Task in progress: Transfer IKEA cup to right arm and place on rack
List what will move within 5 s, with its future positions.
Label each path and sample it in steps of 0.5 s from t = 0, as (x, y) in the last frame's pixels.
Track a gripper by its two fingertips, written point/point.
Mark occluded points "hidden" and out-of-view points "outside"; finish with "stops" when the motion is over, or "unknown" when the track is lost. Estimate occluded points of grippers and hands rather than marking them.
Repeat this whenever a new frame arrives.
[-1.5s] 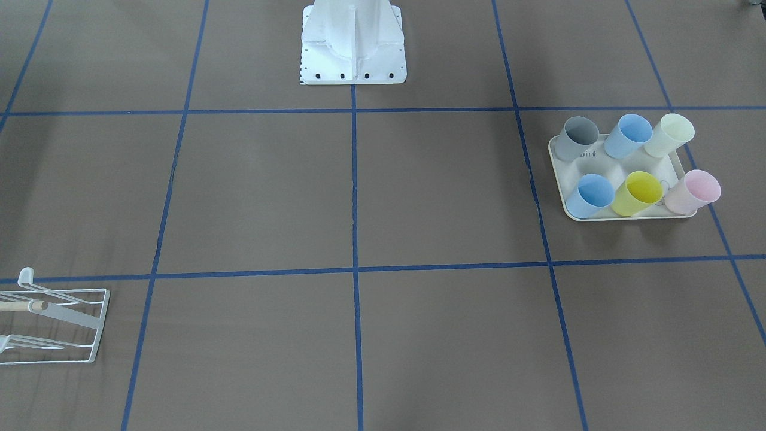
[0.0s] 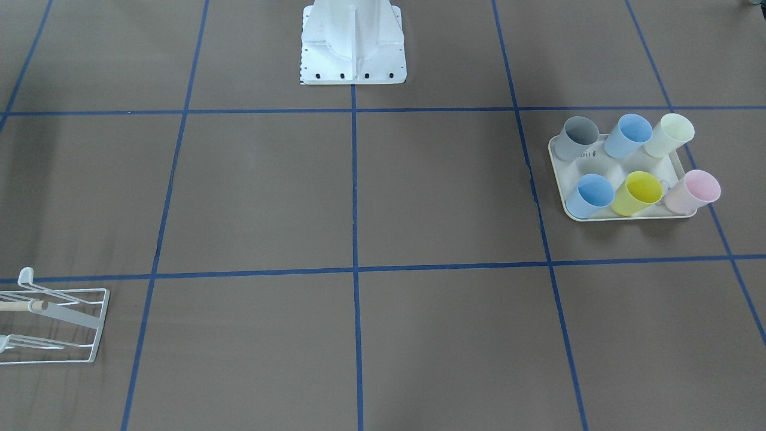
pink cup: (693, 192) (693, 192) (693, 192) (693, 192) (693, 192) (693, 192) (692, 192) (700, 191) (726, 189) (689, 156) (621, 110)
robot's left gripper: outside outside outside outside/(731, 173) (759, 195)/(713, 181) (751, 200)/(708, 188) (721, 200)/(706, 195) (711, 200)/(710, 199) (750, 198)/(749, 197) outside (664, 99)/(663, 98)
robot's right gripper: outside outside (29, 166)/outside (108, 161)/(62, 189) (116, 160)/(70, 188) (116, 159)/(70, 187) (115, 159)/(70, 187) (119, 159)/(74, 188) (150, 162)/(108, 198) (208, 177)/(170, 215) (275, 153)/(244, 190)

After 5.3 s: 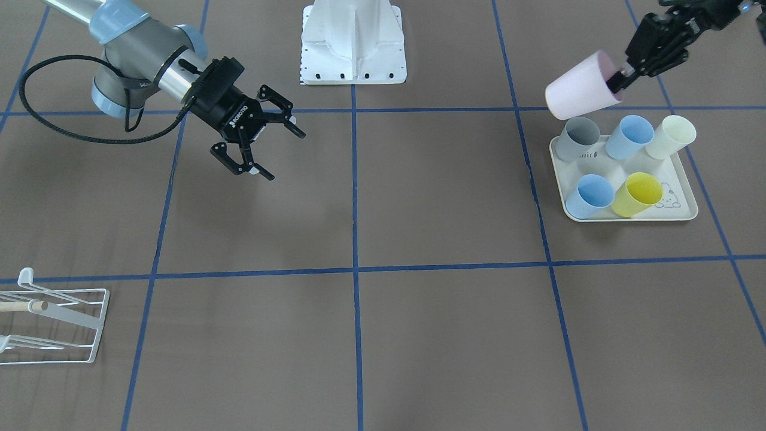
pink cup: (584, 85) (496, 83) (430, 78) (405, 67) (380, 56) (367, 55) (365, 62) (363, 69) stops
robot's left gripper: (595, 89)/(594, 88) (481, 87)/(480, 86) (414, 85)/(413, 85) (402, 61)/(401, 61) (396, 60)/(395, 59) (388, 67)/(388, 67) (385, 73)/(384, 72) (383, 78)/(383, 77) (384, 81)/(383, 81) (383, 79)/(383, 79) (390, 84)/(379, 72)
robot's right gripper: (307, 136)/(279, 175) (329, 119)/(307, 156) (352, 89)/(336, 128) (354, 74)/(344, 114) (353, 66)/(344, 105) (355, 62)/(346, 102) (356, 61)/(347, 101) (356, 60)/(348, 100) (357, 60)/(349, 99) stops

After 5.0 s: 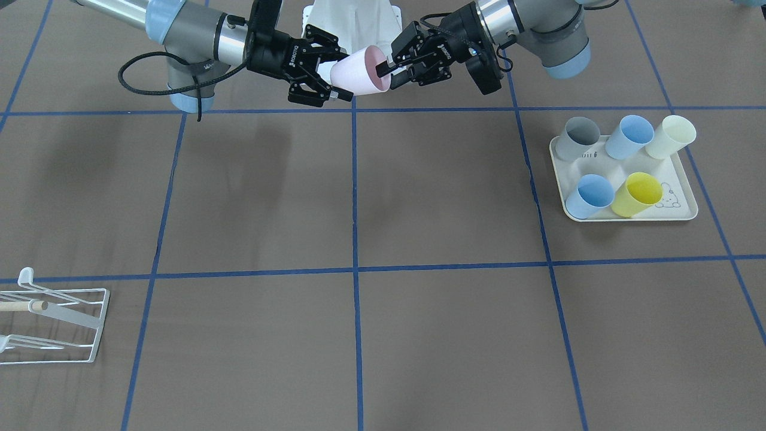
pink cup: (360, 71) (347, 103) (290, 160) hidden hidden hidden hidden hidden hidden hidden hidden
robot's left gripper: (390, 84)/(379, 72) (449, 110)/(423, 86) (556, 137)/(527, 115) (684, 145)/(641, 127) (757, 134)/(707, 117) stops
robot's right gripper: (358, 65)/(352, 94) (347, 90)/(339, 120) (287, 150)/(272, 182) (173, 221)/(148, 254) outside outside outside outside outside outside outside

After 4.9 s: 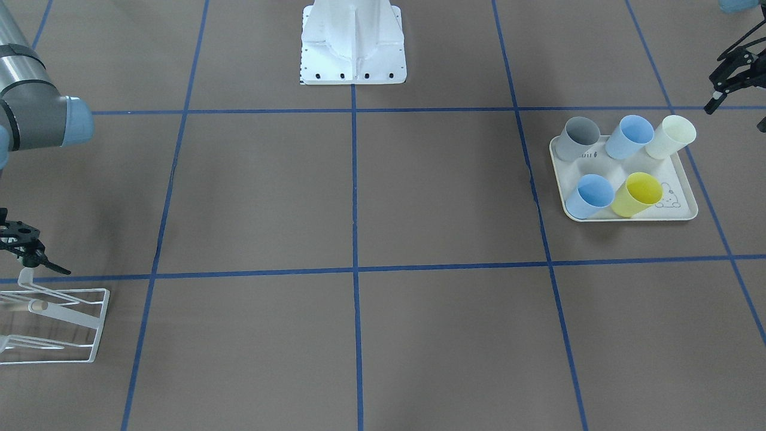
yellow cup: (638, 194) (638, 194) (638, 194) (638, 194) (638, 194) (638, 194) (638, 194) (638, 194) (641, 192) (655, 183) (668, 175)
robot's left gripper: (758, 130)/(709, 113) (758, 132)/(709, 115) (761, 136)/(712, 120) outside/(724, 137) (765, 168)/(715, 159) (711, 188)/(669, 180) (686, 193)/(650, 187) (664, 194)/(651, 192) (663, 195)/(654, 193) (660, 194)/(659, 194) (697, 184)/(696, 184)
robot's right gripper: outside outside outside (89, 248)/(43, 281) (193, 191)/(148, 223) (229, 165)/(189, 197) (233, 162)/(193, 194) (234, 161)/(195, 193) (235, 161)/(196, 193) (239, 159)/(201, 191) (274, 140)/(244, 173)

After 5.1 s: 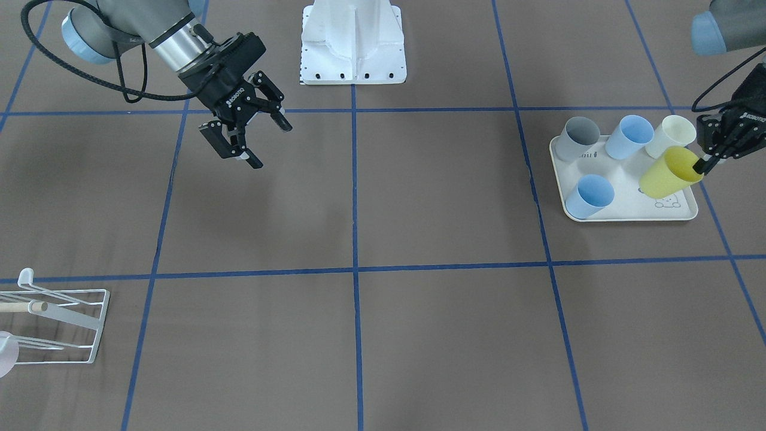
yellow cup: (671, 172) (597, 138) (522, 104) (436, 82) (374, 76) (368, 78) (365, 79) (363, 78) (355, 92) (341, 121) (292, 163)
robot's left gripper: (699, 174)/(698, 174) (651, 123)/(650, 123) (520, 95)/(519, 94) (424, 81)/(424, 81) (399, 88)/(399, 87) (393, 88)/(392, 88) (388, 86)/(387, 86) (387, 86)/(386, 85) (393, 88)/(380, 80) (428, 105)/(398, 88) (497, 120)/(457, 108)
robot's right gripper: (285, 133)/(258, 166) (317, 115)/(300, 150) (341, 99)/(327, 133) (355, 84)/(343, 119) (359, 79)/(348, 113) (360, 77)/(349, 111) (360, 76)/(349, 110) (364, 75)/(353, 108) (365, 80)/(357, 105) (355, 102)/(345, 126) (313, 165)/(297, 189)

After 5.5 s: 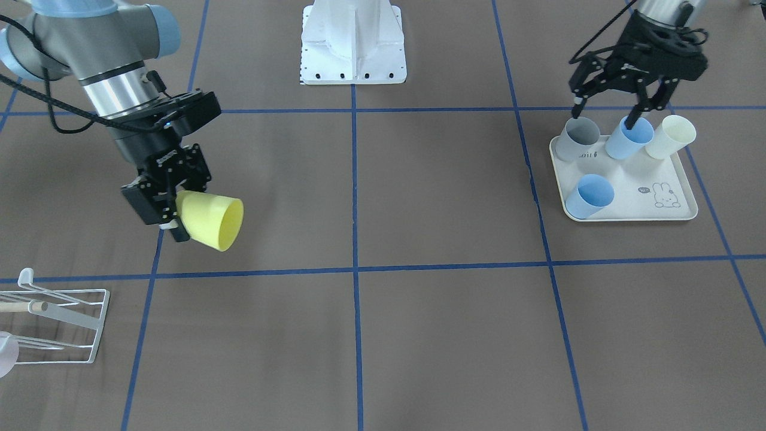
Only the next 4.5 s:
yellow cup: (209, 220) hidden hidden hidden hidden (0, 339) (11, 347) (21, 354) (27, 357) (29, 356)
robot's left gripper: (631, 127)/(582, 116) (724, 117)/(669, 104) (731, 114)/(676, 101) (730, 114)/(675, 102) stops
robot's right gripper: (202, 217)/(180, 240) (57, 261)/(42, 284) outside outside outside outside outside outside outside outside/(4, 337)

